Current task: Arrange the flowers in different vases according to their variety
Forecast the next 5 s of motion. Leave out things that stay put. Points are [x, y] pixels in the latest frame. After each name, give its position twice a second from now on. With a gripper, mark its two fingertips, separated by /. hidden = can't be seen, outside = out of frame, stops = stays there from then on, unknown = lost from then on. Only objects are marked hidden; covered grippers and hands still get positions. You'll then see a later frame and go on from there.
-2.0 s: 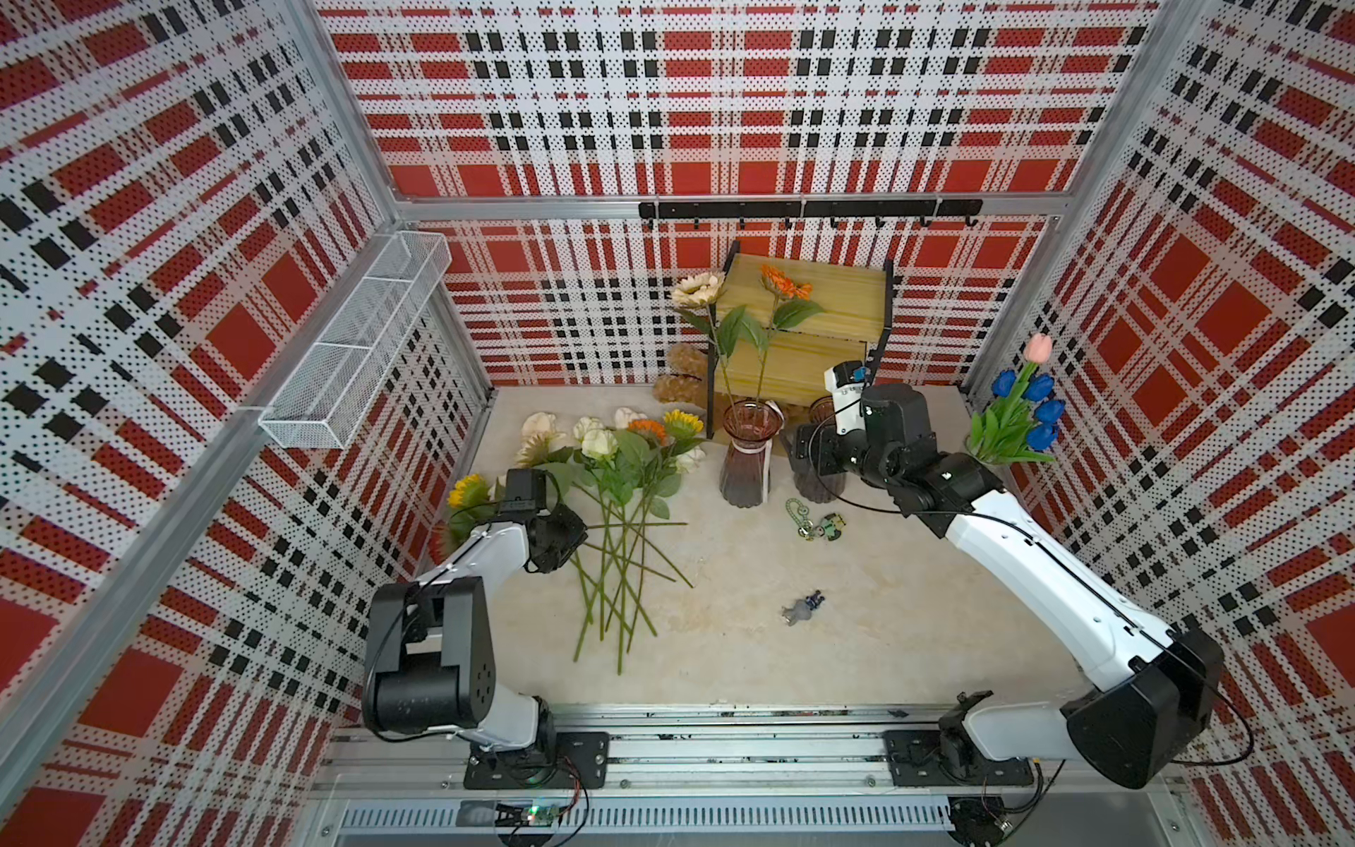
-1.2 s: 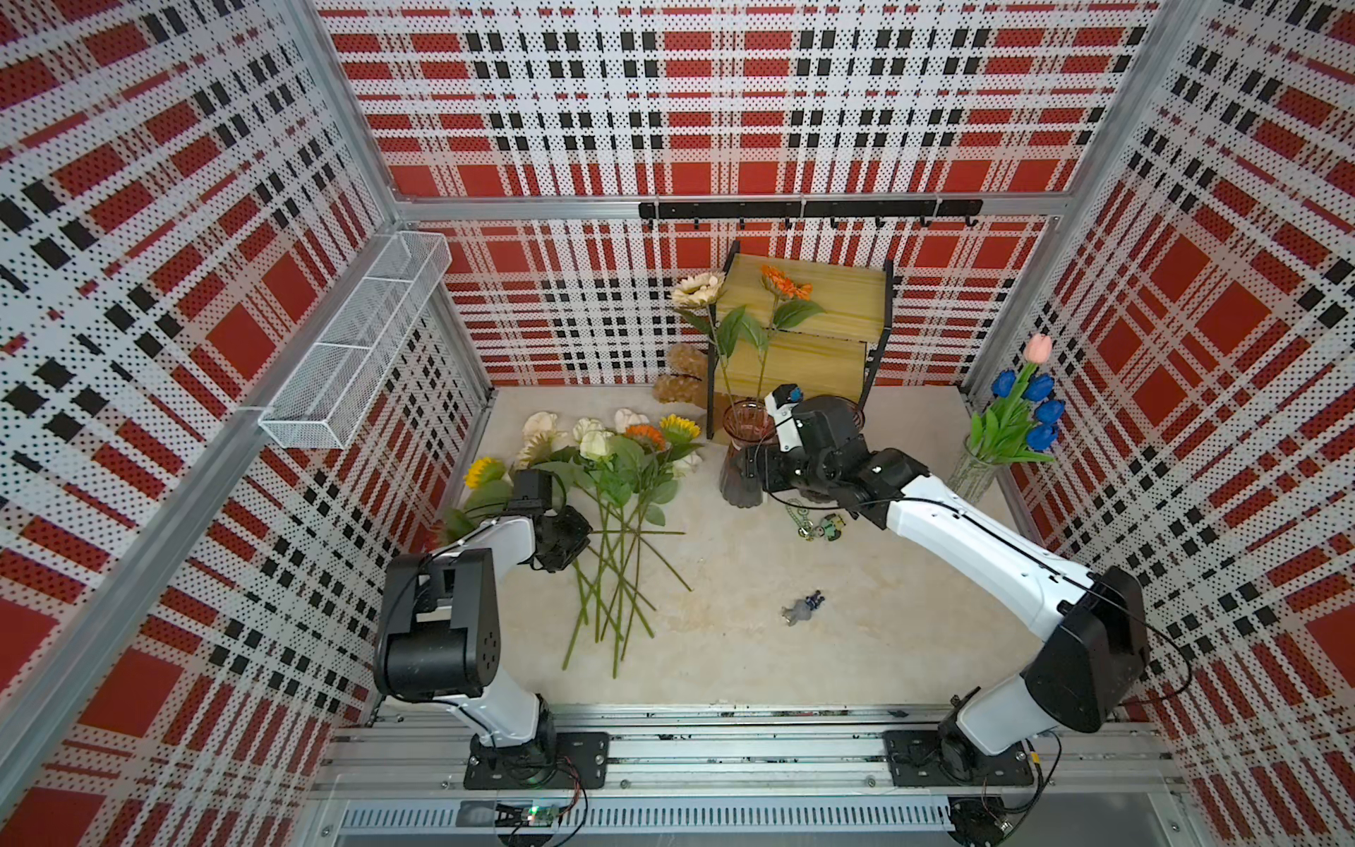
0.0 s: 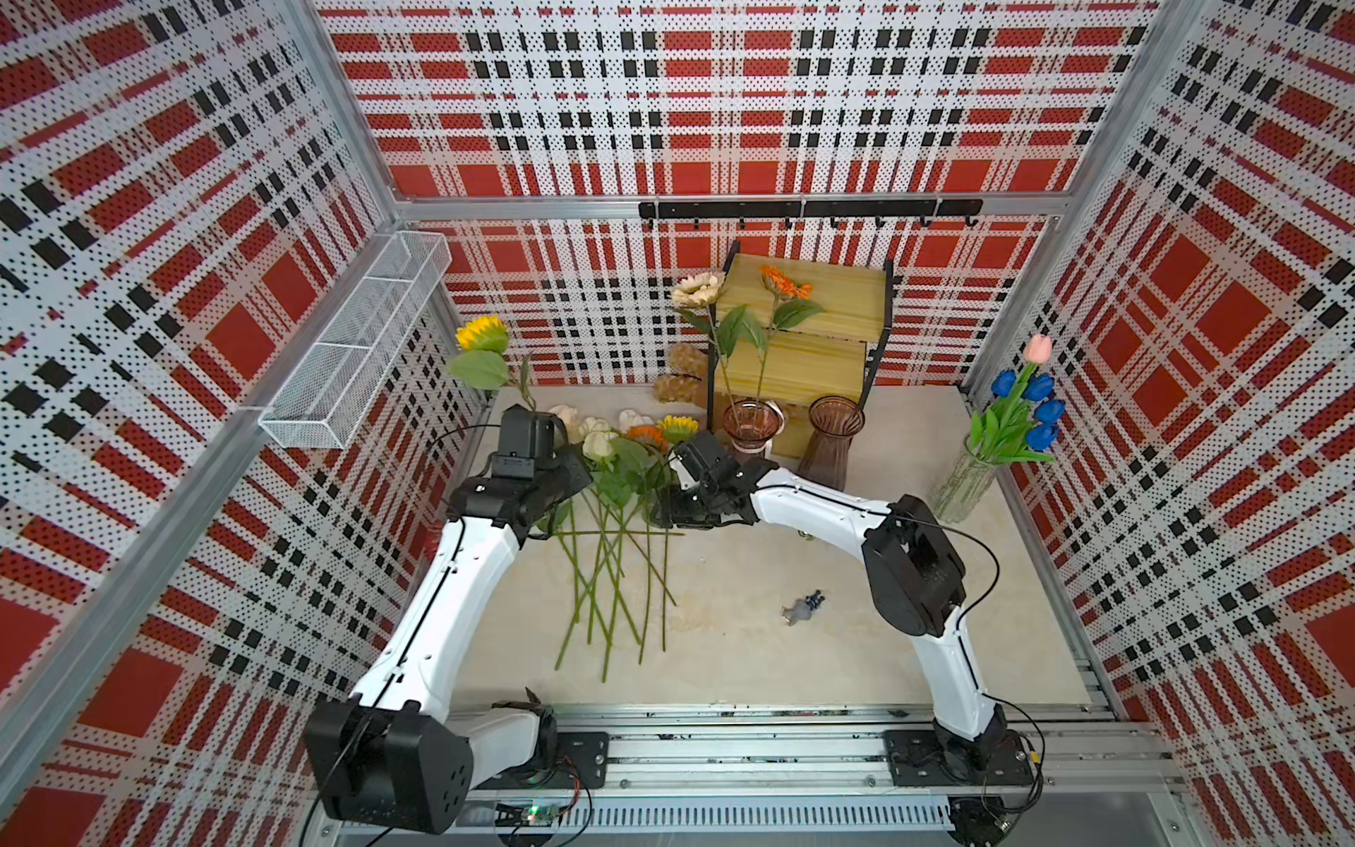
yellow sunflower: [523, 419] [521, 413] [521, 415] [518, 422] [517, 428] [517, 430] [517, 430] [517, 430] [515, 414] [556, 352] [573, 274]
yellow sunflower: [667, 504] [667, 504] [672, 501] [675, 487] [679, 433] [739, 292] [792, 258] [798, 262] [765, 348] stops
robot's left gripper: [571, 471]/[572, 470] [565, 473]/[567, 472] [565, 480]/[567, 479] [563, 479]/[565, 478] [562, 486]/[564, 485] [564, 490]/[565, 489] [563, 488]/[565, 487] [564, 488]/[566, 486] [565, 472]/[567, 471] [609, 424]/[611, 423] [652, 346]/[654, 346]
robot's right gripper: [651, 519]/[675, 520] [658, 526]/[676, 526] [660, 519]/[673, 520] [670, 513]/[673, 513] [670, 455]/[674, 455] [722, 353]/[726, 352] [770, 306]/[775, 305] [775, 293]/[780, 292] [742, 367]/[784, 361] [767, 389]/[826, 387] [845, 396]/[911, 402]

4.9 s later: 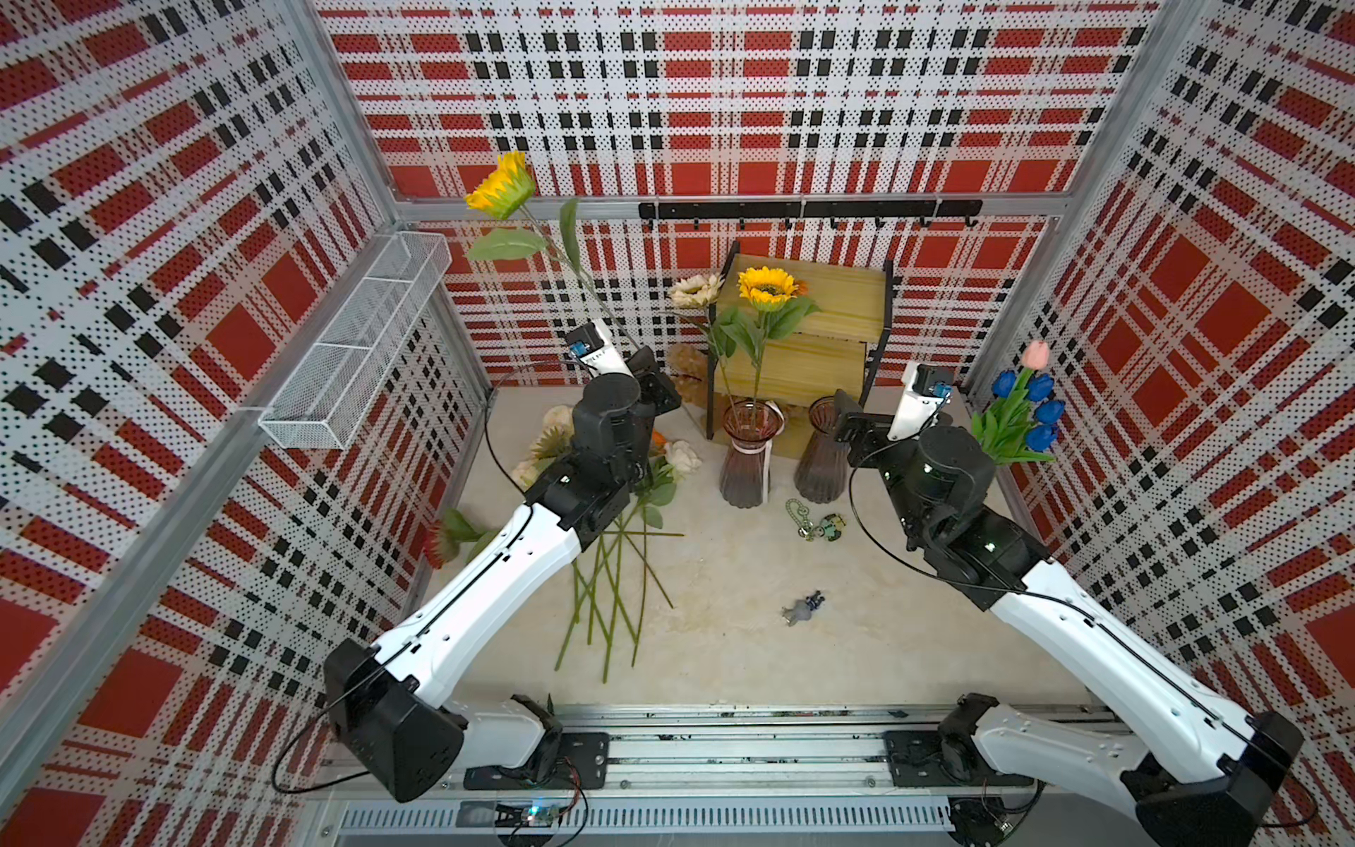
yellow sunflower: [567, 275] [606, 265] [686, 337] [703, 371] [699, 377] stops
robot's left gripper: [647, 352]/[649, 351] [687, 335]/[689, 334] [715, 368]/[741, 360] [718, 402]/[758, 393] [698, 429]/[741, 425] [607, 468]/[650, 458] [541, 522]/[572, 500] [544, 548]/[563, 527] [555, 545]/[568, 525] stops
robot's right gripper: [839, 393]/[904, 399] [864, 407]/[933, 413] [876, 411]/[948, 417] [838, 425]/[904, 425] [808, 437]/[869, 435] [726, 507]/[781, 496] [668, 528]/[705, 525] [639, 535]/[660, 536] [643, 547]/[660, 549] [640, 549]/[654, 551] [646, 539]/[649, 540]

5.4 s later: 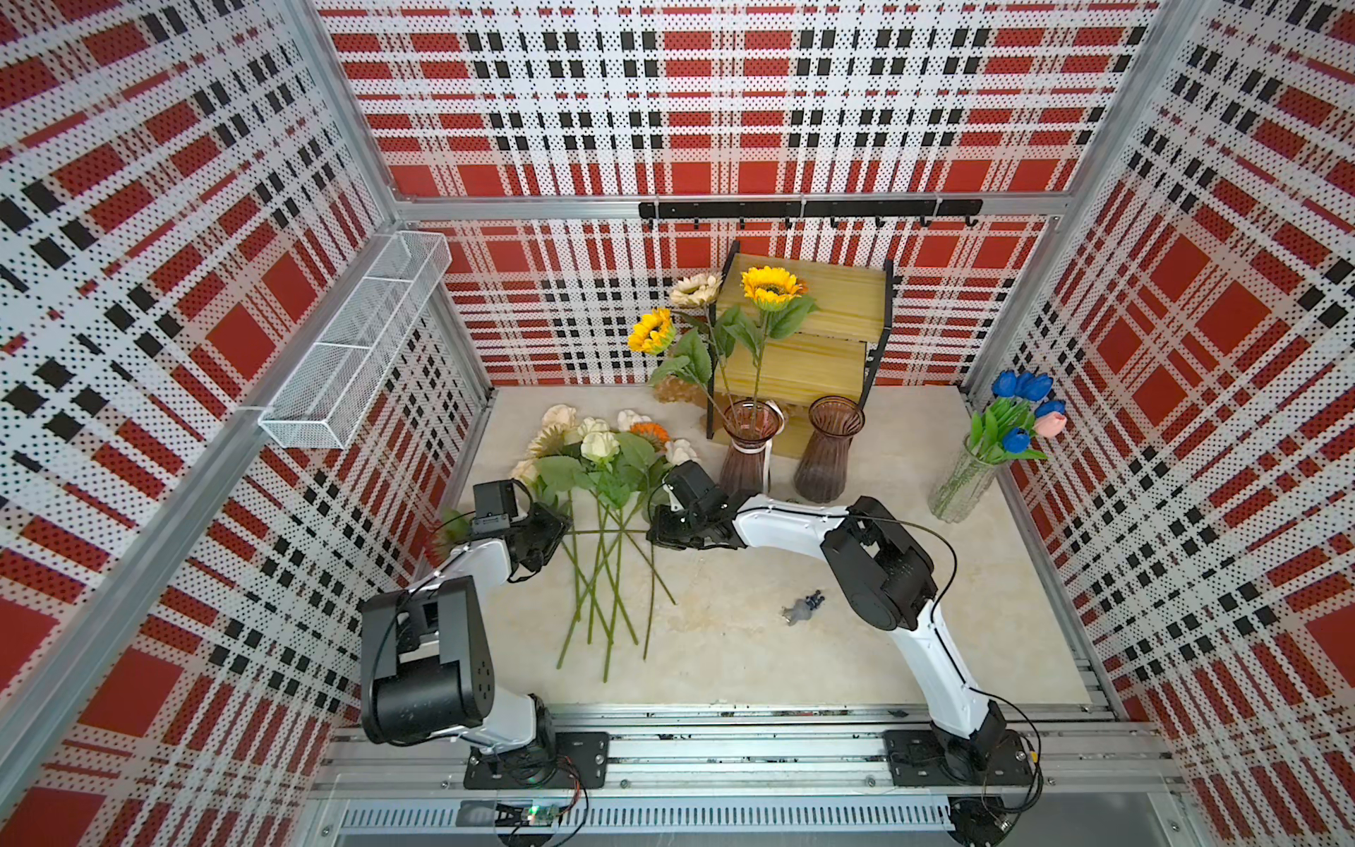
orange sunflower: [646, 506] [637, 491] [644, 492] [647, 487] [642, 470] [632, 408] [684, 304] [783, 247] [777, 283] [755, 325] [733, 368]
red sunflower: [525, 536] [525, 536] [525, 526] [524, 503] [519, 452] [515, 416] [517, 417] [518, 417] [520, 417] [526, 405] [538, 375]
robot's left gripper: [558, 538]/[569, 519] [557, 538]/[566, 521] [574, 536]/[581, 524] [577, 524]/[578, 522] [565, 480]/[567, 478] [564, 465]/[565, 464] [564, 471]/[567, 469] [566, 471]/[568, 469] [568, 471]/[570, 469] [569, 471]/[571, 470] [597, 441]/[599, 440]
robot's right gripper: [647, 537]/[651, 538] [638, 523]/[642, 523] [648, 529]/[652, 530] [648, 519]/[652, 519] [649, 515]/[653, 515] [634, 458]/[638, 457] [682, 382]/[687, 380] [778, 329]/[784, 328] [780, 316]/[785, 315] [734, 375]/[789, 368] [779, 410]/[837, 413]

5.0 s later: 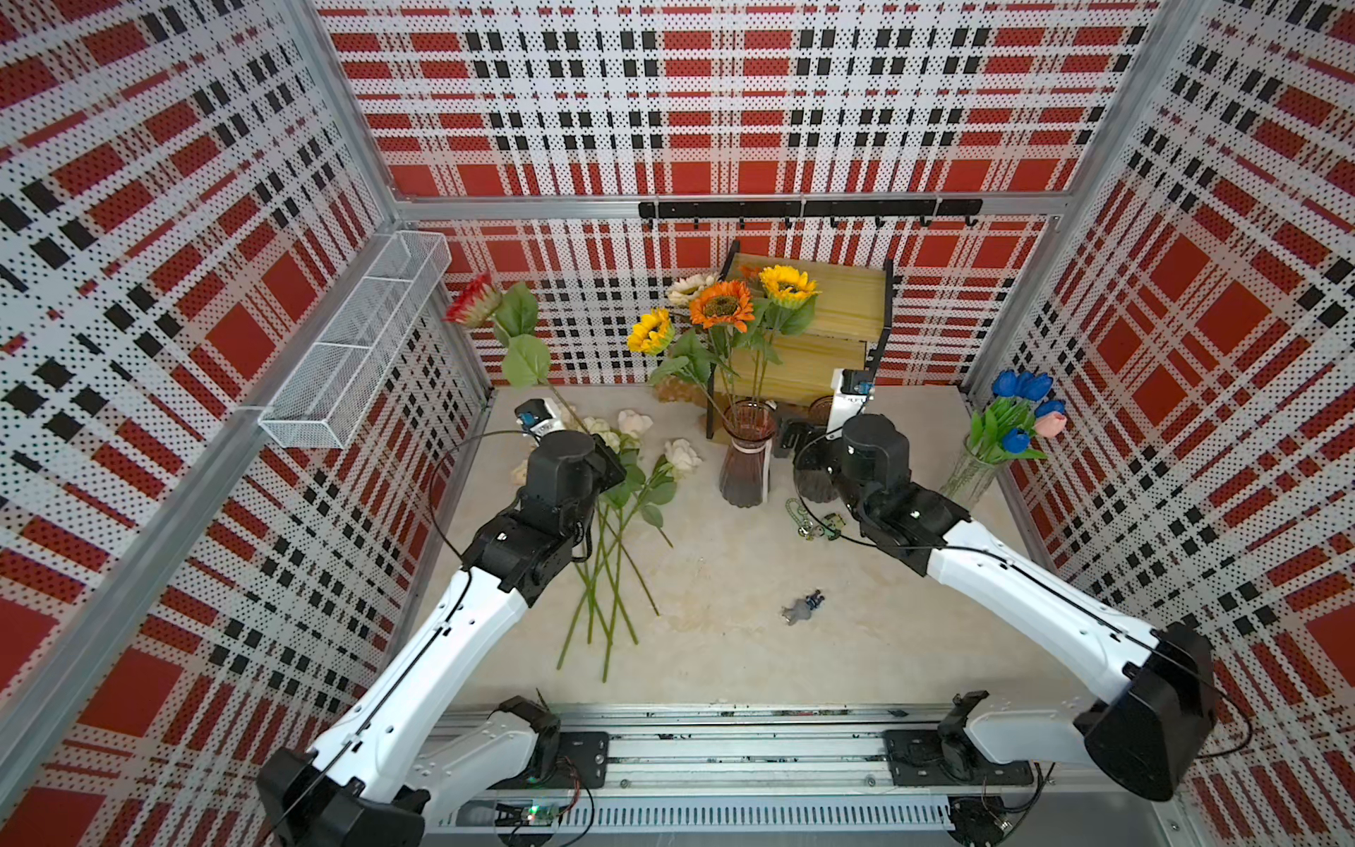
red sunflower: [538, 375] [578, 345] [608, 323] [612, 330] [658, 341] [654, 324] [664, 347] [684, 386] stops
robot's left gripper: [597, 441]/[599, 440] [643, 409]/[646, 408] [670, 387]/[673, 386] [688, 375]/[690, 374] [714, 379]/[716, 378] [709, 355]/[711, 354] [718, 370]/[720, 369] [707, 396]/[760, 382] [715, 417]/[773, 408] [623, 463]/[681, 445] [526, 504]/[569, 470]
robot's right gripper: [780, 410]/[837, 413] [814, 431]/[873, 437] [842, 438]/[904, 449] [852, 438]/[915, 449] [861, 433]/[925, 444] [854, 436]/[917, 445] [855, 436]/[918, 446] [853, 436]/[915, 446] [843, 443]/[903, 453] [758, 512]/[813, 502] [655, 543]/[698, 525]

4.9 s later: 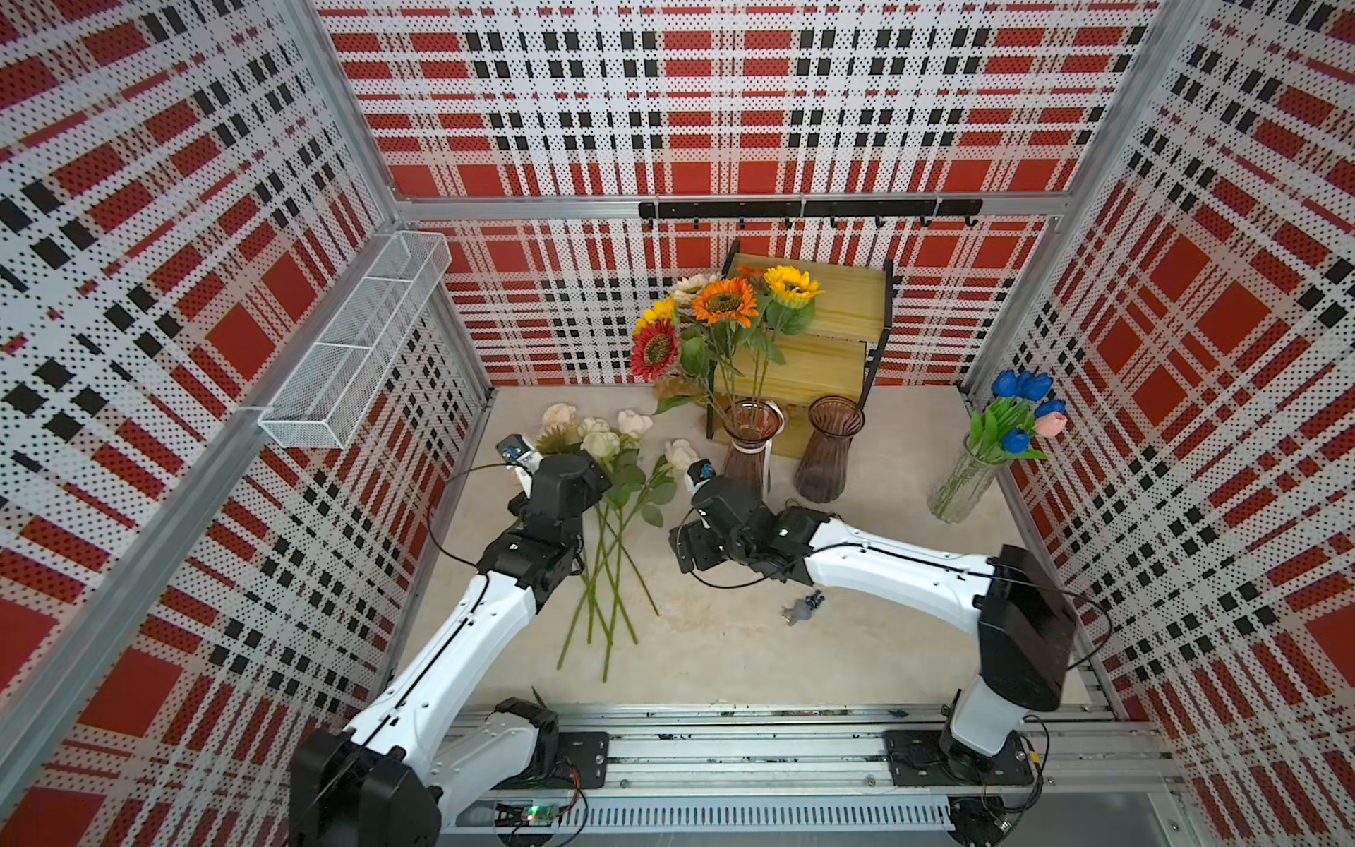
cream sunflower: [586, 502] [586, 502] [586, 502] [586, 502] [586, 502] [579, 486] [544, 413] [542, 345] [624, 274] [702, 208] [751, 197]
robot's left gripper: [538, 489]/[583, 457] [533, 533]/[569, 501] [540, 544]/[573, 513] [544, 542]/[575, 512] [545, 542]/[577, 512] [543, 544]/[574, 515] [551, 542]/[575, 518] [571, 526]/[588, 511] [582, 522]/[596, 511] stops
robot's right gripper: [672, 541]/[719, 522] [615, 554]/[649, 538] [606, 557]/[631, 550] [618, 556]/[638, 551] [622, 555]/[633, 552] [626, 551]/[629, 550] [601, 501]/[604, 498] [612, 458]/[616, 455] [660, 421]/[664, 420] [743, 375]/[748, 373] [772, 381]/[777, 379]

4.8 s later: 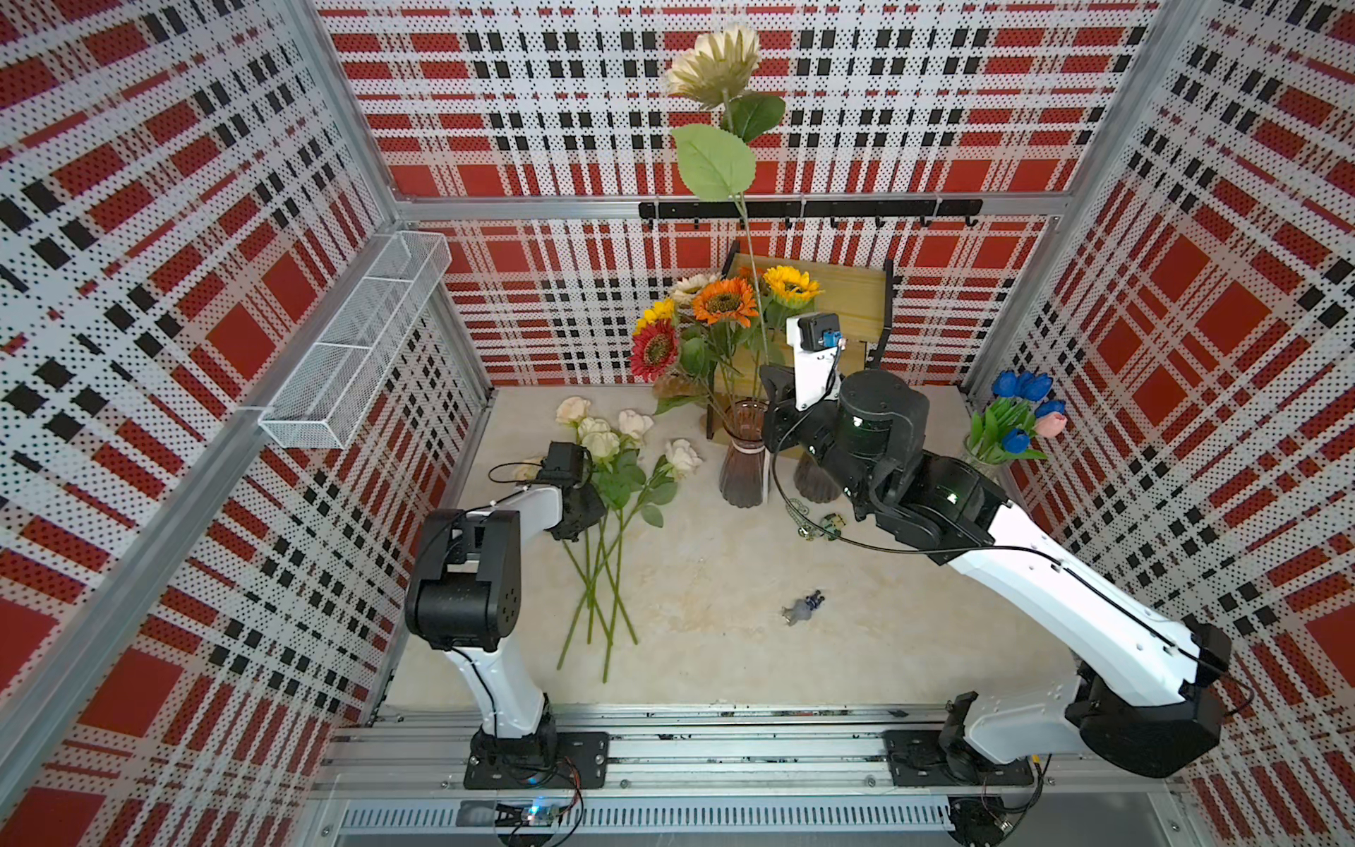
cream sunflower: [735, 188] [775, 210] [802, 207] [773, 241] [764, 264] [761, 335] [760, 349] stops
pale peach rose: [584, 495] [580, 491] [573, 462] [554, 428] [554, 428] [562, 428] [578, 412] [582, 399] [648, 399] [672, 396] [686, 385]
robot's left gripper: [583, 520]/[591, 516] [590, 517]/[592, 515] [581, 479]/[584, 478] [569, 465]/[572, 464] [569, 466]/[572, 465] [575, 466]/[578, 465] [595, 459]/[598, 458] [604, 478]/[608, 477] [661, 487]/[665, 487] [683, 491]/[687, 492] [681, 488]/[704, 490]
robot's right gripper: [764, 370]/[769, 369] [787, 376]/[792, 375] [790, 359]/[794, 358] [762, 371]/[766, 370] [758, 367]/[763, 366] [740, 382]/[780, 375] [752, 380]/[807, 375] [753, 408]/[803, 396] [679, 419]/[711, 398] [668, 433]/[690, 417] [675, 432]/[677, 431]

